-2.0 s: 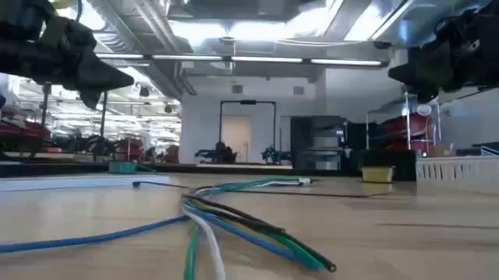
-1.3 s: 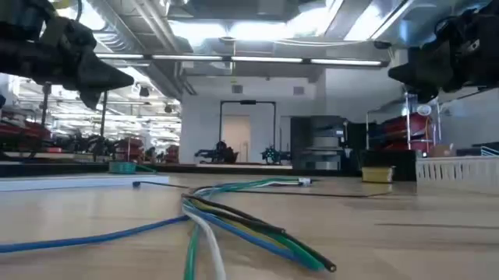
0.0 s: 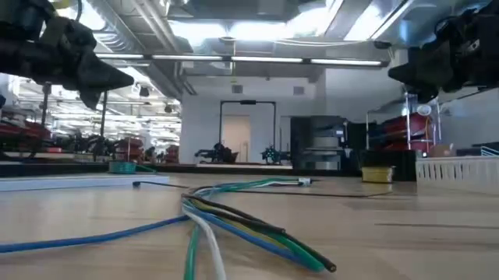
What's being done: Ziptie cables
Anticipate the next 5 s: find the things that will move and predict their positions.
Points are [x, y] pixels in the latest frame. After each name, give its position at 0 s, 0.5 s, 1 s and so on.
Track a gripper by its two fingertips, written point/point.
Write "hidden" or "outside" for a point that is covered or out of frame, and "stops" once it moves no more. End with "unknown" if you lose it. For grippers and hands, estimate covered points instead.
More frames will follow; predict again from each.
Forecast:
left gripper: [133, 82]/[133, 79] [133, 82]/[133, 79] [133, 82]/[133, 79] [133, 82]/[133, 79] [133, 82]/[133, 79] [133, 82]/[133, 79] [135, 68]/[135, 65] [141, 47]/[141, 44] [155, 42]/[155, 38] [158, 39]/[158, 35] [164, 41]/[165, 34]

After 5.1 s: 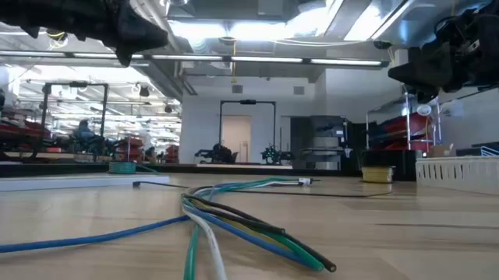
left gripper: [166, 42]/[167, 34] [173, 54]/[173, 43] [188, 65]/[190, 52] [193, 88]/[196, 75] [192, 109]/[197, 96] [195, 112]/[201, 98] [198, 115]/[205, 100] [196, 117]/[206, 101] [160, 127]/[175, 107] [135, 148]/[156, 124] [141, 186]/[165, 164]
right gripper: [388, 75]/[388, 72] [388, 75]/[388, 72] [388, 75]/[388, 72] [388, 75]/[388, 72] [388, 75]/[388, 71] [388, 74]/[388, 71] [388, 74]/[388, 71] [386, 74]/[388, 69] [374, 68]/[379, 55] [358, 91]/[359, 81] [355, 148]/[347, 146]

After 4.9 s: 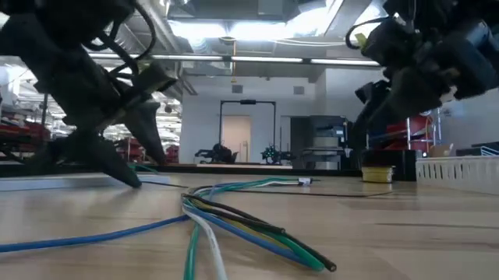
black zip tie: [256, 192] [257, 192] [273, 194] [274, 195] stops
left gripper: [139, 186]/[163, 163] [150, 187]/[175, 165] [162, 184]/[185, 166] [164, 184]/[186, 166] [166, 184]/[187, 167] [169, 183]/[189, 166] [174, 180]/[194, 164] [173, 182]/[195, 166] [178, 184]/[200, 167] [183, 184]/[204, 167] [184, 184]/[205, 168]
right gripper: [356, 145]/[348, 143] [351, 163]/[342, 159] [342, 170]/[334, 162] [341, 166]/[332, 160] [340, 162]/[330, 158] [337, 159]/[330, 156] [332, 157]/[328, 154] [329, 171]/[326, 168] [310, 175]/[307, 172] [281, 162]/[279, 158] [254, 185]/[250, 181]

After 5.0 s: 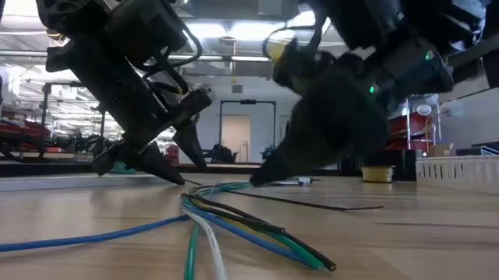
black zip tie: [274, 199] [272, 199] [271, 199] [271, 200] [299, 202] [299, 203] [265, 212] stops
left gripper: [184, 184]/[205, 168] [184, 184]/[205, 168] [203, 182]/[215, 170] [212, 182]/[215, 178] stops
right gripper: [254, 184]/[250, 180] [245, 193]/[241, 189] [243, 194]/[239, 191] [243, 194]/[239, 191] [243, 194]/[239, 191] [247, 192]/[243, 188] [274, 172]/[268, 167] [315, 140]/[299, 142] [368, 147]/[332, 151] [426, 160]/[366, 166] [484, 172]/[404, 175]

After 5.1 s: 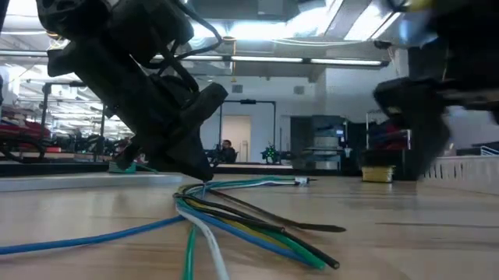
black zip tie: [264, 212] [243, 212] [243, 212] [246, 212] [247, 214] [253, 216] [260, 222] [267, 228] [274, 231] [280, 222] [287, 212]
left gripper: [209, 180]/[213, 177] [214, 175]/[218, 171] [214, 175]/[218, 171] [215, 175]/[219, 171] [217, 173]/[221, 170] [217, 173]/[221, 170] [209, 175]/[214, 171] [202, 177]/[207, 172] [196, 178]/[201, 172] [197, 176]/[203, 171] [199, 175]/[204, 170]
right gripper: [497, 176]/[414, 177] [450, 149]/[346, 143] [344, 145]/[280, 142] [295, 141]/[264, 145] [235, 154]/[228, 157] [243, 212]/[236, 191] [276, 201]/[253, 179] [308, 190]/[271, 168] [330, 183]/[283, 160] [311, 190]/[276, 162] [291, 197]/[269, 165]

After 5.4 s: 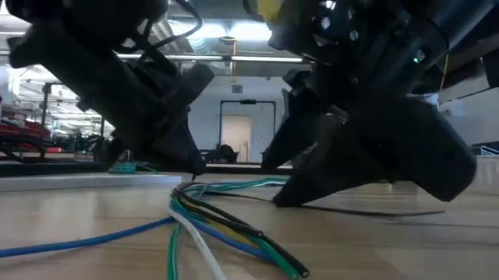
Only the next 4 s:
left gripper: [200, 173]/[205, 169] [213, 168]/[218, 163] stops
right gripper: [276, 202]/[264, 166] [273, 199]/[265, 173] [299, 196]/[287, 178] [385, 189]/[339, 172] [409, 212]/[350, 180] [401, 221]/[335, 170] [441, 226]/[358, 176] [413, 224]/[334, 169] [400, 223]/[327, 163]

